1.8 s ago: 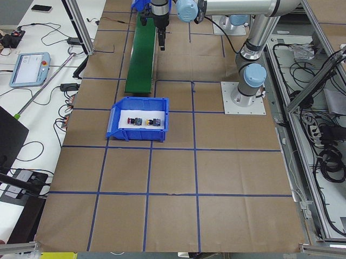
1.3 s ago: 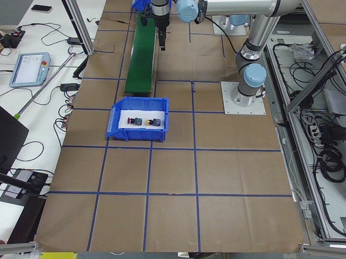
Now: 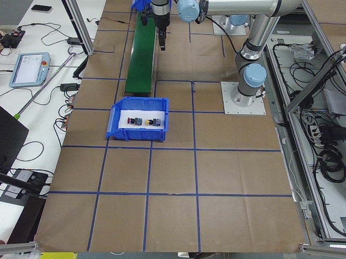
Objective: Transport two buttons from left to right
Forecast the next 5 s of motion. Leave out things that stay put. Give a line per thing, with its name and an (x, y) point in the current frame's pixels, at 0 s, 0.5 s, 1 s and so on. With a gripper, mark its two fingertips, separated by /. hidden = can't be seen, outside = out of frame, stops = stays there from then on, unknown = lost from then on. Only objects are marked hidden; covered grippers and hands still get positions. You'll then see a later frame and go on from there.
yellow push button: (154, 122) (154, 122) (154, 122) (154, 122) (154, 122) (154, 122) (154, 122) (154, 122) (152, 120) (149, 114) (144, 95)
robot's left gripper: (163, 50)/(164, 40) (158, 69)/(160, 56) (164, 98)/(163, 84) (160, 107)/(160, 92) (154, 115)/(156, 101) (153, 123)/(155, 109) (155, 126)/(156, 113) (155, 129)/(156, 116) (155, 127)/(156, 120) (152, 119)/(152, 113) (145, 105)/(145, 98)

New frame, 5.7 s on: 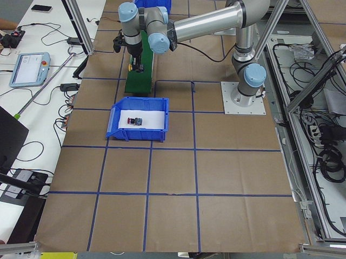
yellow push button: (136, 67) (137, 68) (138, 68) (139, 68) (139, 66) (139, 63) hidden hidden hidden (141, 52) (141, 51)
robot's left gripper: (139, 69)/(140, 65) (141, 71)/(142, 67) (140, 73)/(141, 68) (138, 69)/(139, 59) (140, 63)/(141, 53) (137, 83)/(139, 70) (137, 107)/(139, 93) (136, 121)/(139, 107) (136, 125)/(139, 111) (136, 128)/(139, 115) (136, 128)/(138, 116)

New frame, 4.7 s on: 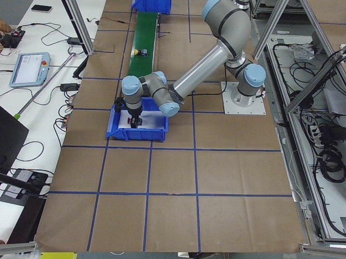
yellow push button: (141, 52) (141, 50) (142, 48) (142, 46) (142, 44) (143, 42) hidden hidden hidden hidden hidden
red push button: (135, 121) (134, 121) (133, 116) (131, 109) (133, 90) (135, 71) (136, 73) (137, 74) (138, 76) (138, 74) (139, 71)
robot's left gripper: (136, 128)/(139, 115) (135, 128)/(137, 118) (133, 124)/(134, 118) (133, 114)/(134, 108) (133, 100)/(135, 93) (136, 76)/(136, 71) (139, 71)/(139, 66) (139, 76)/(139, 71) (139, 79)/(139, 73) (138, 76)/(138, 65) (149, 62)/(149, 51)
robot's right gripper: outside outside outside outside outside outside outside outside outside (157, 2)/outside (148, 8)/(148, 1)

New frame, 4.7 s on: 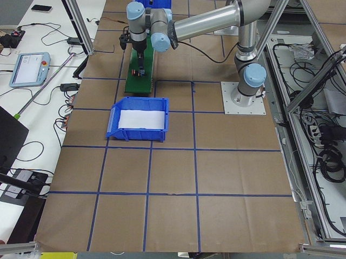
red push button: (138, 73) (139, 70) (139, 68) (139, 65) (140, 63) (140, 60) (140, 58) (141, 55) (141, 53) (141, 51) (141, 49)
robot's left gripper: (141, 71)/(141, 60) (156, 57)/(155, 45) (169, 48)/(168, 37) (168, 48)/(167, 37) (163, 50)/(162, 39) stops
robot's right gripper: (152, 4)/outside (146, 10)/(146, 3) (146, 18)/(147, 12) (146, 25)/(147, 19) (145, 29)/(146, 24) (143, 19)/(143, 15) outside outside outside (159, 3)/(159, 0) (161, 5)/(161, 2)

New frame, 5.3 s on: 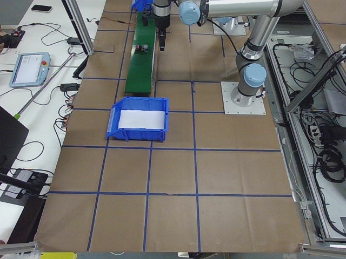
red push button: (142, 48) (142, 46) (142, 43) (143, 41) (143, 39) (143, 37) (144, 35) (144, 33) (144, 31) (144, 29) (144, 27)
robot's right gripper: (161, 4)/outside outside outside outside (150, 0)/outside (145, 1)/outside outside (145, 0)/outside outside (146, 2)/outside (146, 12)/(147, 4)

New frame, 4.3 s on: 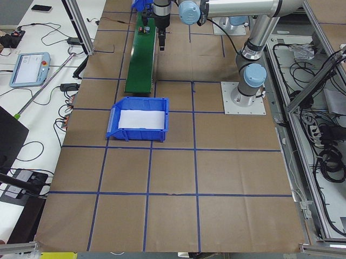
red push button: (144, 30) (144, 28) (145, 26) (145, 24) (145, 23) hidden hidden hidden hidden hidden hidden
robot's right gripper: (145, 0)/outside (146, 6)/outside (145, 18)/(147, 10) (146, 24)/(147, 16) (146, 27)/(147, 21) (145, 19)/(145, 16) outside outside outside (148, 1)/outside (148, 2)/outside

